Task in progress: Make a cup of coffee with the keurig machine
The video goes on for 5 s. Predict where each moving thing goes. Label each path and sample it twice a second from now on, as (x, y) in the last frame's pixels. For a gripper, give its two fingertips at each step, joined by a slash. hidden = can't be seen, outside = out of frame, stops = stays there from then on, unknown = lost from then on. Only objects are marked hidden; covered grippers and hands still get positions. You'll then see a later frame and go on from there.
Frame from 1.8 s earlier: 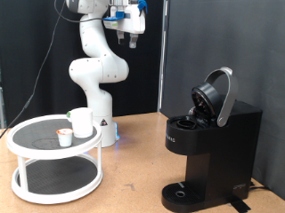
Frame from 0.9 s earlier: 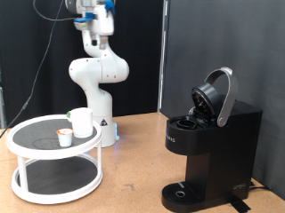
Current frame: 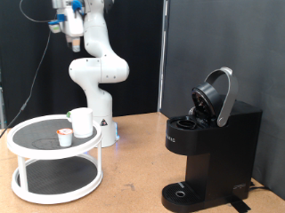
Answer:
gripper: (71, 48)/(74, 51) (51, 46)/(53, 50) (51, 49)/(55, 52) (56, 64)/(64, 69) (59, 72)/(70, 77) (58, 79)/(71, 83) (61, 93)/(75, 99) (61, 105)/(76, 110) (59, 109)/(73, 114) (54, 114)/(68, 119) (53, 120)/(67, 126)

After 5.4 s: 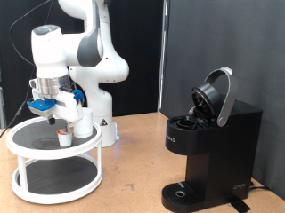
white coffee pod with orange rim: (65, 137) (65, 137) (65, 137) (65, 137) (64, 136) (63, 130) (67, 117) (91, 108) (111, 100) (132, 92) (159, 81)
gripper: (53, 125)/(67, 131) (58, 127)/(72, 133) (59, 130)/(74, 136) (60, 131)/(75, 137) (61, 132)/(69, 135) (62, 125)/(69, 128) (61, 114)/(68, 117) (83, 105)/(89, 106) (104, 98)/(110, 98) (128, 88)/(133, 88) (154, 78)/(160, 77)

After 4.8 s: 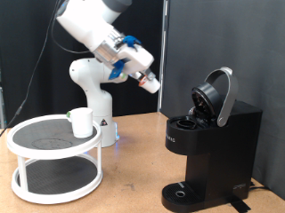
white coffee pod with orange rim: (150, 84) (173, 77) (183, 77) (179, 92) (179, 101) (179, 110) (180, 116) (187, 118) stops
gripper: (144, 81)/(150, 80) (168, 74)/(174, 73) (178, 73)/(185, 72) (174, 87)/(181, 87) (175, 103)/(182, 104) (175, 110)/(182, 112) (175, 112)/(182, 114) (177, 113)/(186, 115) (178, 111)/(193, 114) (174, 105)/(190, 108) (171, 105)/(187, 108)

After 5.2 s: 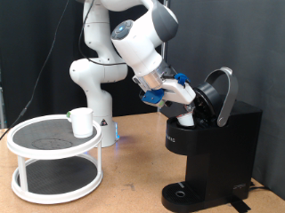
gripper: (171, 106)/(187, 110) (171, 110)/(186, 115) (174, 111)/(189, 113) (183, 99)/(193, 99) (178, 74)/(183, 73) (171, 66)/(178, 64) (189, 55)/(199, 53) (208, 50)/(220, 47) (216, 45)/(229, 45) (233, 45)/(250, 44) (244, 50)/(261, 49)

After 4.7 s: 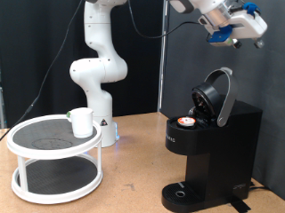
black Keurig lid with silver handle: (214, 98) (214, 98) (214, 98) (214, 98) (213, 98) (209, 98) (203, 101) (199, 105) (196, 111) (195, 115) (195, 115)
gripper: (240, 47)/(257, 47) (243, 50)/(260, 50) (234, 61)/(245, 63) (232, 68)/(233, 68) (229, 70)/(229, 70) (220, 66)/(220, 66) (203, 72)/(203, 72) (189, 80)/(189, 80) (177, 93)/(177, 93) (167, 118)/(167, 118) (167, 123)/(167, 123)

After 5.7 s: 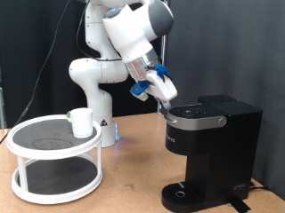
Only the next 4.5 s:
gripper: (166, 108)/(166, 108) (165, 98)/(165, 98) (156, 95)/(156, 95) (152, 94)/(152, 94) (140, 90)/(140, 90) (130, 87)/(130, 87) (115, 86)/(115, 86) (98, 91)/(98, 91) (86, 85)/(86, 85) (80, 83)/(80, 83)

